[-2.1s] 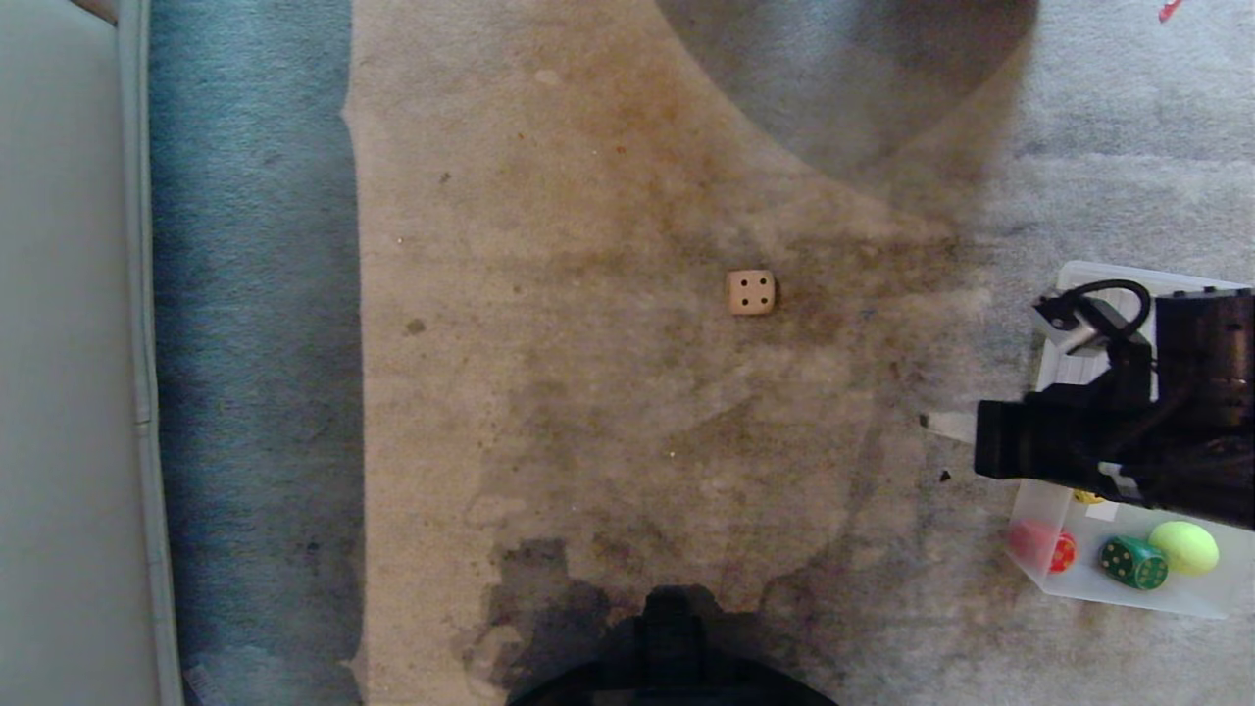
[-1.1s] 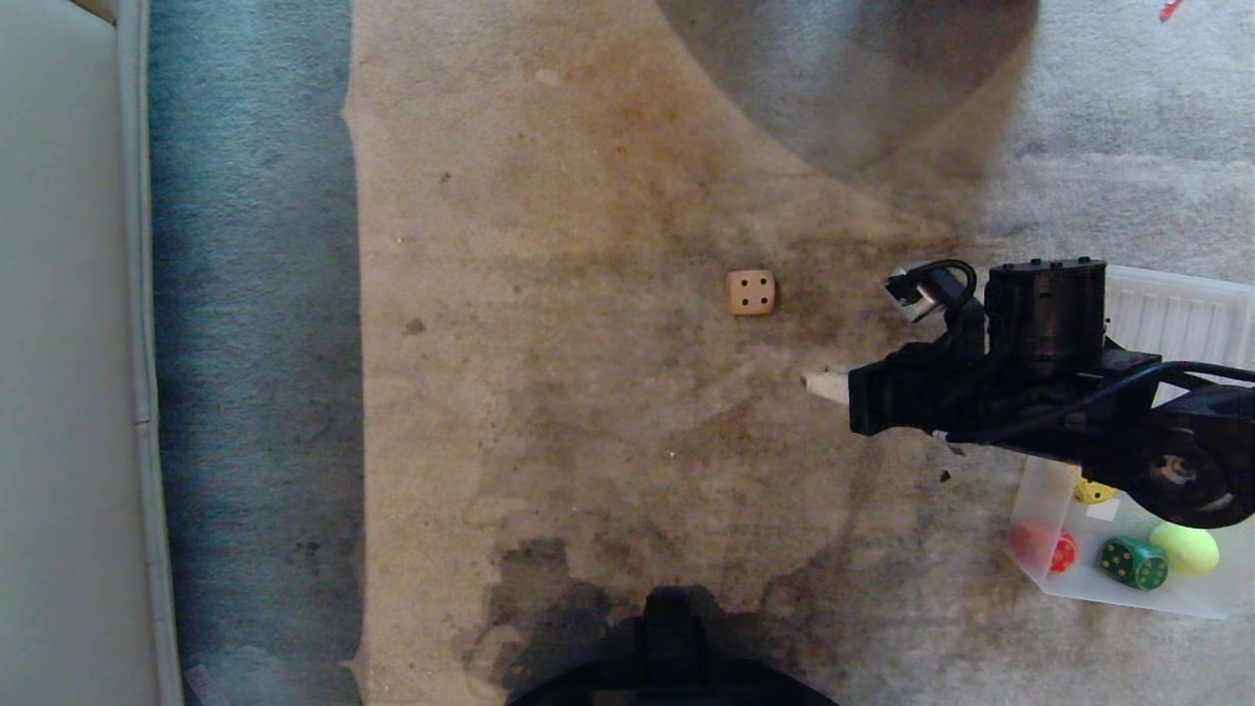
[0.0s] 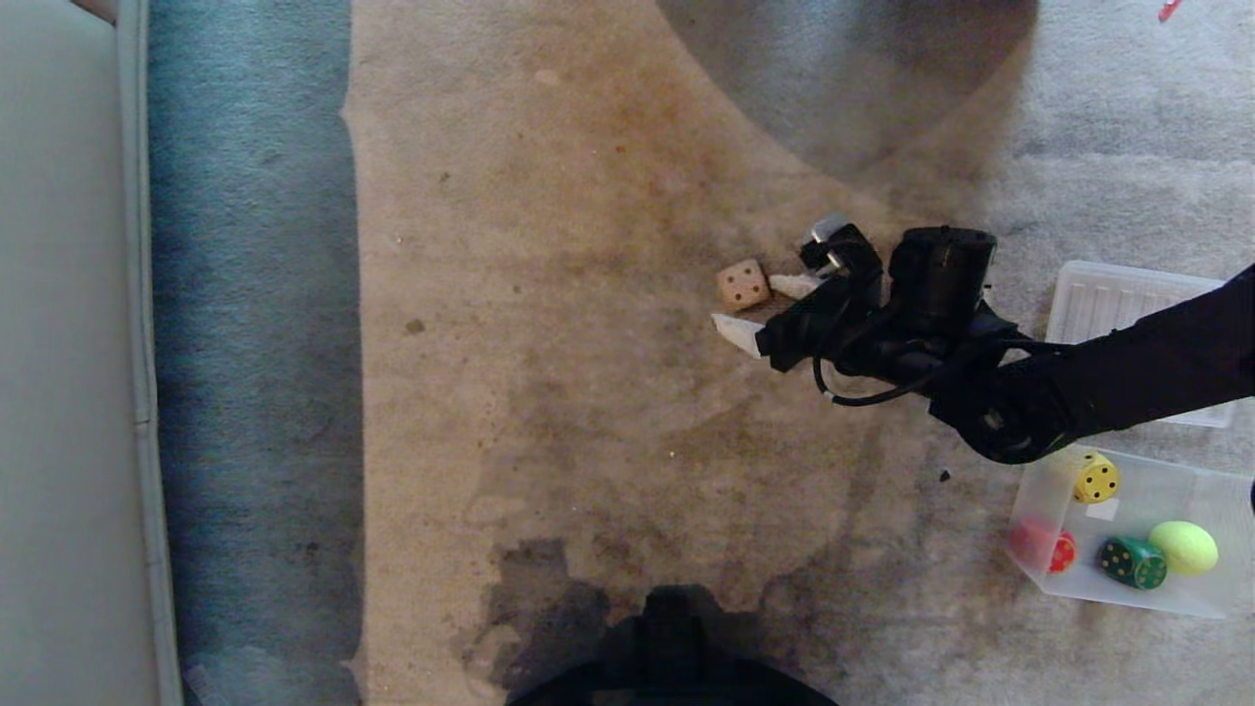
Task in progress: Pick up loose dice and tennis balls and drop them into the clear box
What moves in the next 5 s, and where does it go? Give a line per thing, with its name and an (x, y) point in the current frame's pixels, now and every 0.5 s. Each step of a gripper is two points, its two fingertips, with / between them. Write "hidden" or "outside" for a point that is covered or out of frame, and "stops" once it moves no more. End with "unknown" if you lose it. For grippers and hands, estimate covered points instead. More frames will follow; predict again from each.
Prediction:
wooden die: (743, 284) (744, 288) (747, 286) (749, 283) (763, 281) (819, 299) (920, 320) (986, 379) (1048, 456) (1129, 560) (1240, 689)
robot's right gripper: (716, 333)/(770, 292) (705, 324)/(761, 277) (723, 305)/(756, 278) (728, 303)/(756, 280) (738, 293)/(767, 270) (825, 312)/(856, 291) (905, 327)/(940, 306) (984, 415)/(1023, 395) (1012, 430)/(1054, 410) (1186, 609)/(1242, 583) outside

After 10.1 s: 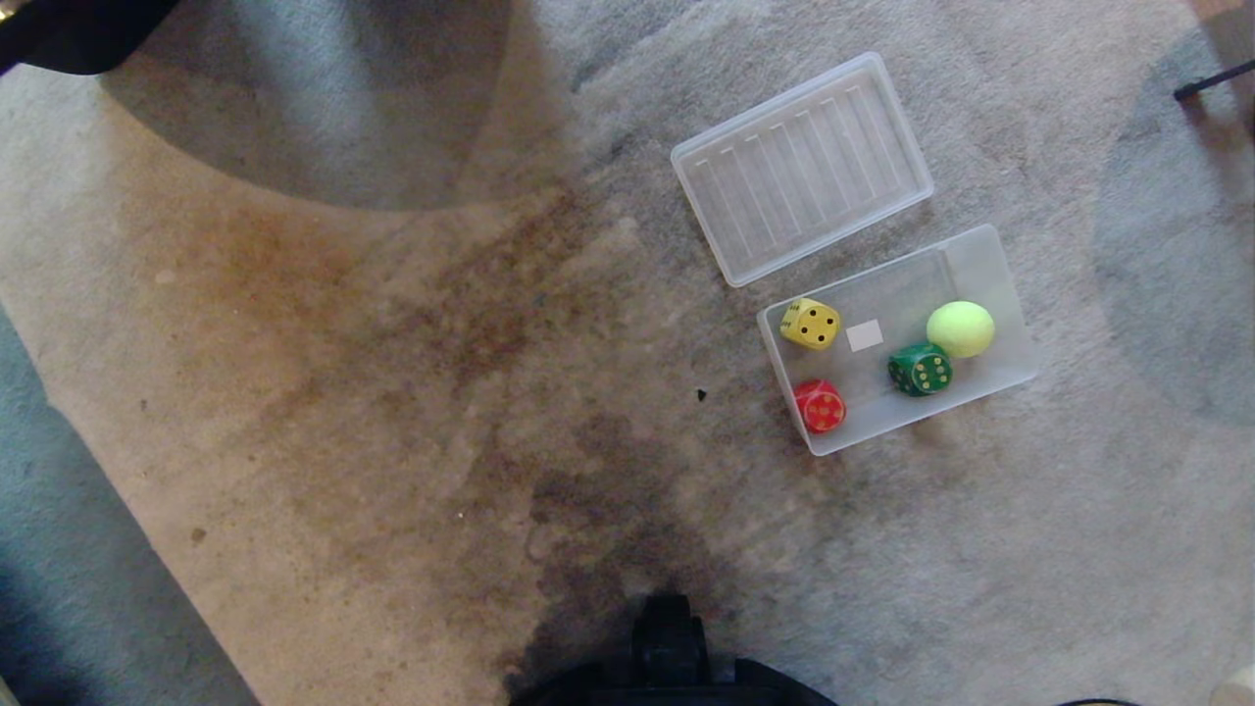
wooden die: (1253, 704) (1253, 704) (1253, 704) (1209, 558) (1094, 401) (951, 326) (897, 322) stops
robot's right gripper: outside outside outside outside (1055, 393)/(1107, 398) (934, 321)/(973, 325) (890, 328)/(945, 331) (963, 358)/(1023, 362) (1197, 535)/(1199, 535) outside outside

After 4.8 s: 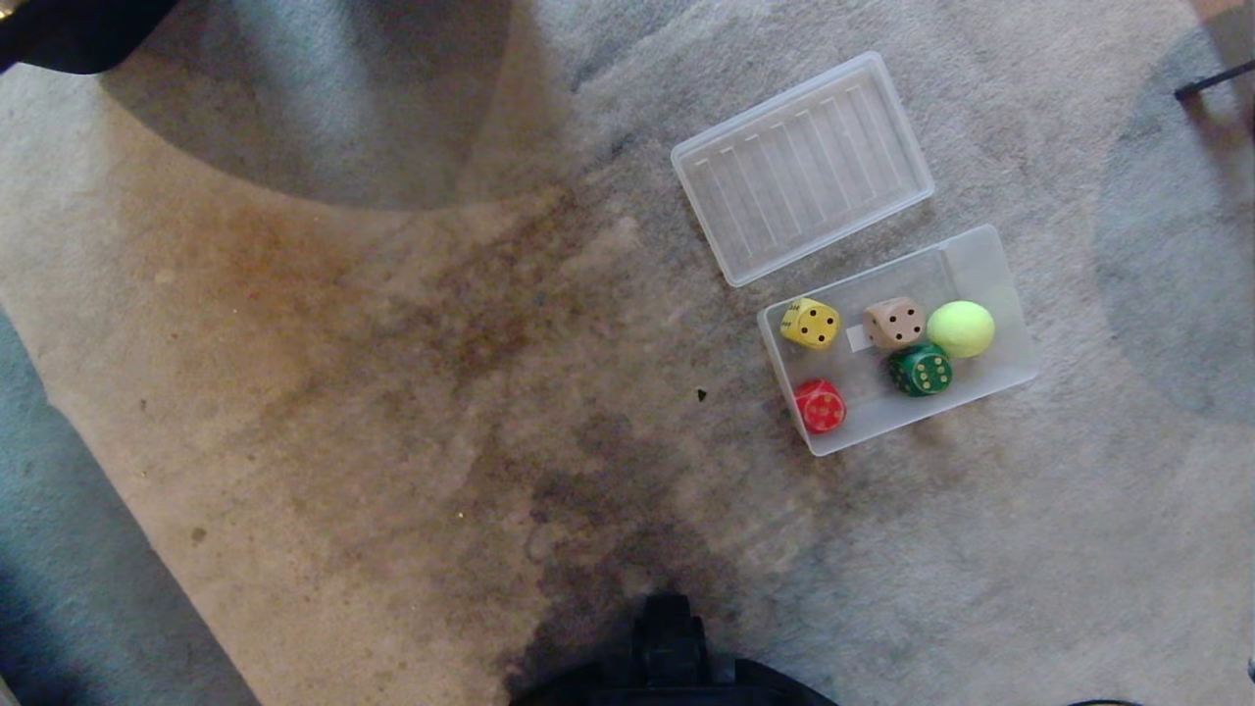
wooden die: (894, 324) (894, 324) (894, 324) (881, 337) (861, 361) (844, 385) (831, 410) (820, 435) (810, 462) (803, 489) (798, 516)

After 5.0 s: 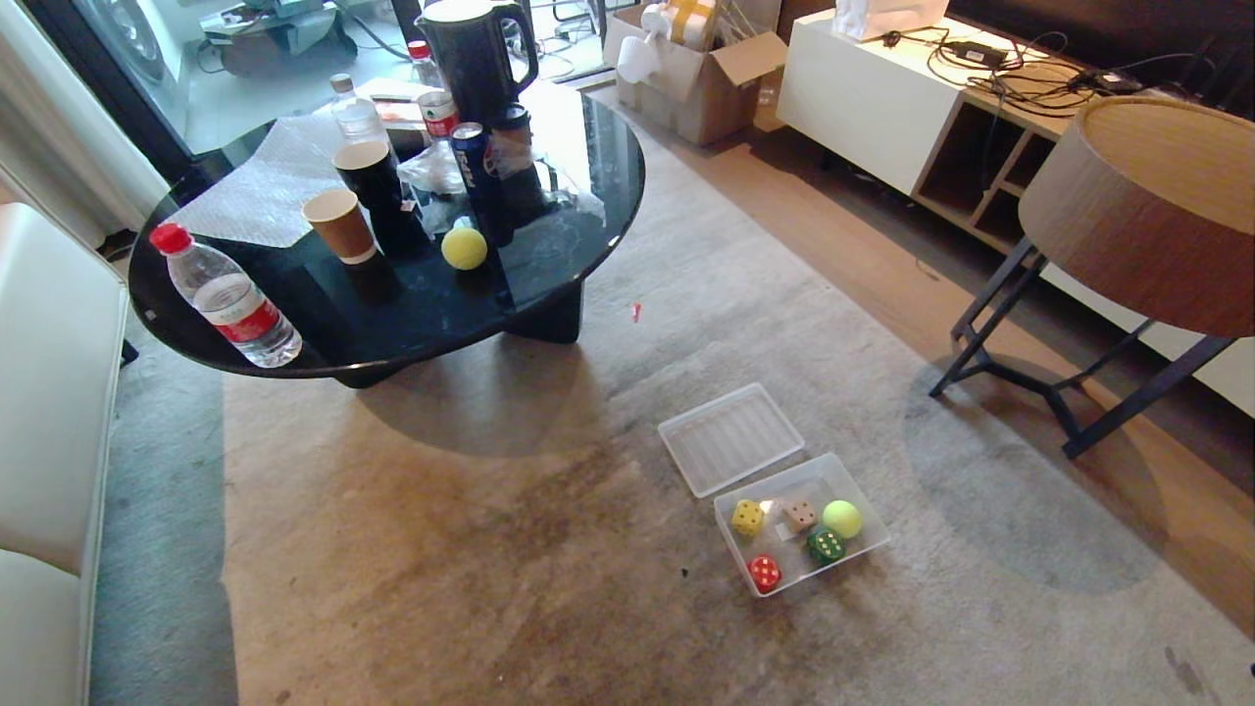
wooden die: (798, 516) (794, 545) (792, 573) (792, 604) (792, 624) (792, 631) (822, 643) hidden hidden hidden hidden

